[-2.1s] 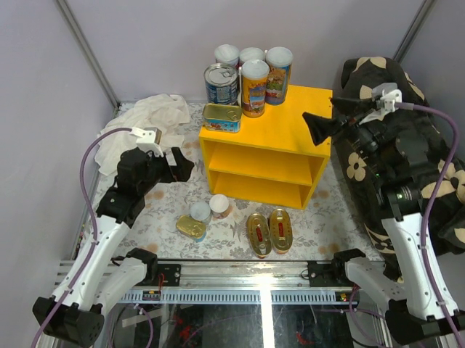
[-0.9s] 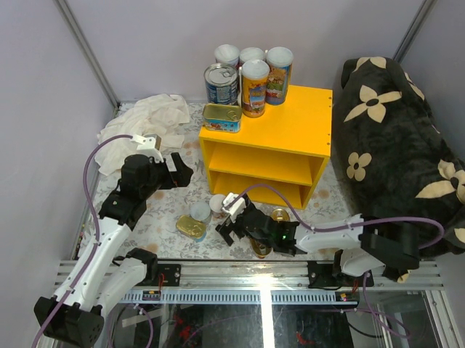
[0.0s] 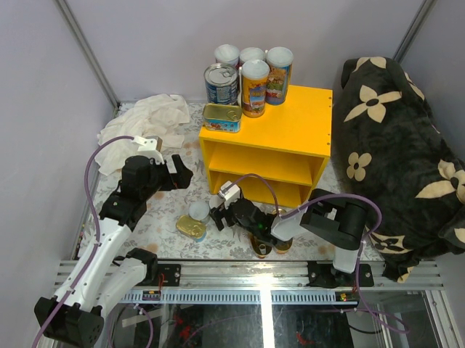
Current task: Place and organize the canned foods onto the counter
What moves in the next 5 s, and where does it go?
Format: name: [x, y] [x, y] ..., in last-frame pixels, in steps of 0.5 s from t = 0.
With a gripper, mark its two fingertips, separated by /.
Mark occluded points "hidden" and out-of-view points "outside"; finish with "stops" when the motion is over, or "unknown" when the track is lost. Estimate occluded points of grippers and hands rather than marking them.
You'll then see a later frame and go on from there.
short white-lidded can: [218, 205] [219, 206] [216, 211] [205, 210] [197, 174] [237, 122] [261, 113] [256, 116] stops
robot's left gripper: [169, 173]/[192, 172] [169, 173]/[192, 172] [169, 173]/[192, 172] [167, 172]/[191, 172] [167, 172]/[191, 171] [167, 172]/[191, 172] [167, 173]/[191, 172] [172, 157]/[193, 164] [186, 136]/[205, 144] [199, 130]/[219, 138] [199, 128]/[218, 131]
robot's right gripper: [211, 213]/[227, 200] [214, 215]/[227, 203] [213, 218]/[226, 202] [201, 236]/[209, 214] [184, 183]/[198, 159] [234, 129]/[255, 114] [252, 120]/[273, 108] [245, 124]/[266, 112] [245, 129]/[272, 113] [250, 132]/[277, 117] [252, 136]/[279, 120]

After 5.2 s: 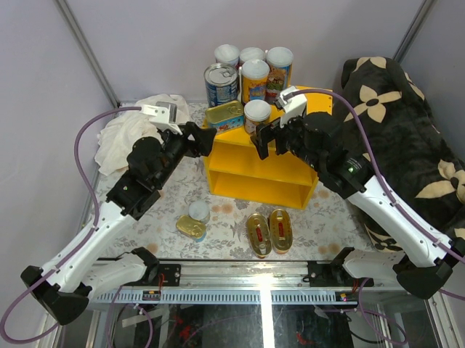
robot's left gripper: [196, 126]/[215, 128] [193, 123]/[212, 124] [190, 124]/[209, 124] [172, 128]/[194, 126] [152, 161]/[179, 157] [158, 177]/[184, 172] [161, 179]/[187, 175] stops
robot's right gripper: [252, 136]/[278, 120] [254, 137]/[275, 124] [249, 137]/[266, 125] [249, 158]/[265, 138] [226, 211]/[234, 185] [208, 224]/[217, 200] [198, 216]/[213, 198] [194, 219]/[208, 202] [194, 210]/[211, 194] [194, 212]/[210, 197] [202, 214]/[215, 201]

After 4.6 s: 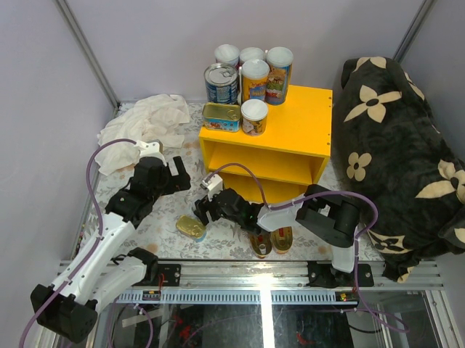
short grey-lidded can: [202, 210] [210, 210] [211, 211] [223, 195] [235, 170] [256, 139] [298, 93] [313, 82] [302, 102] [299, 111] [296, 112]
robot's right gripper: [195, 211]/[209, 198] [204, 215]/[217, 202] [203, 220]/[216, 202] [215, 205]/[228, 184] [224, 179]/[242, 156] [241, 149]/[265, 128] [290, 90]/[324, 79] [297, 82]/[323, 76] [287, 102]/[310, 97] [283, 122]/[312, 116] [290, 128]/[309, 124]

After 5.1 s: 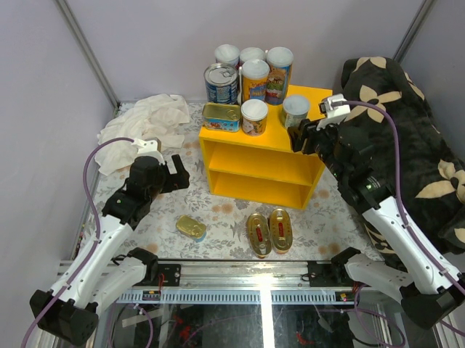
short grey-lidded can: [295, 112] [285, 107] [281, 106] stops
robot's right gripper: [289, 128]/[306, 123] [281, 123]/[296, 118] [277, 121]/[292, 116] [289, 132]/[318, 122] [279, 159]/[279, 159] [242, 191]/[242, 191] [219, 216]/[219, 216] [208, 219]/[209, 217] [209, 214]/[209, 214] [208, 235]/[223, 215] [193, 244]/[202, 221]

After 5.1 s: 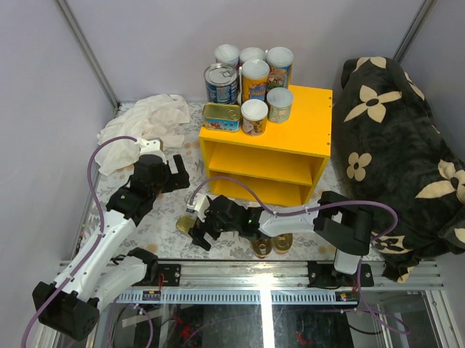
rectangular gold-topped tin: [191, 228] [191, 228] [198, 223] [229, 196] [258, 168] [274, 140] [294, 120] [314, 89] [312, 92] [293, 121] [286, 128]
robot's right gripper: [193, 242]/[202, 219] [193, 238]/[200, 223] [199, 233]/[206, 219] [230, 207]/[238, 188] [258, 181]/[270, 162] [272, 153]/[286, 137] [291, 132]/[306, 121] [310, 97]/[329, 93] [304, 107]/[321, 103] [288, 134]/[302, 125] [281, 137]/[302, 123]

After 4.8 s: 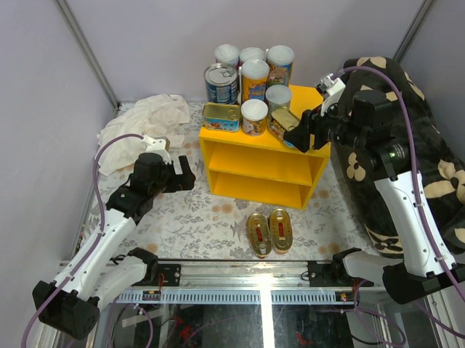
rectangular gold-topped tin: [222, 117] [222, 117] [222, 117] [222, 117] [222, 117] [222, 117] [222, 117] [222, 117] [222, 117] [221, 113] [222, 108]
robot's left gripper: [170, 178]/[195, 176] [170, 179]/[195, 177] [170, 179]/[195, 177] [170, 179]/[195, 177] [170, 178]/[194, 176] [181, 176]/[204, 178] [191, 162]/[216, 165] [200, 153]/[220, 156] [205, 147]/[217, 149] [208, 141]/[210, 141] [208, 136]/[210, 136]
robot's right gripper: [285, 135]/[298, 126] [287, 140]/[310, 126] [289, 139]/[304, 130] [287, 141]/[306, 130] [310, 159]/[336, 144] [303, 192]/[327, 189] [307, 181]/[330, 182] [303, 179]/[324, 180] [302, 180]/[323, 180] [300, 181]/[321, 181] [295, 183]/[316, 181]

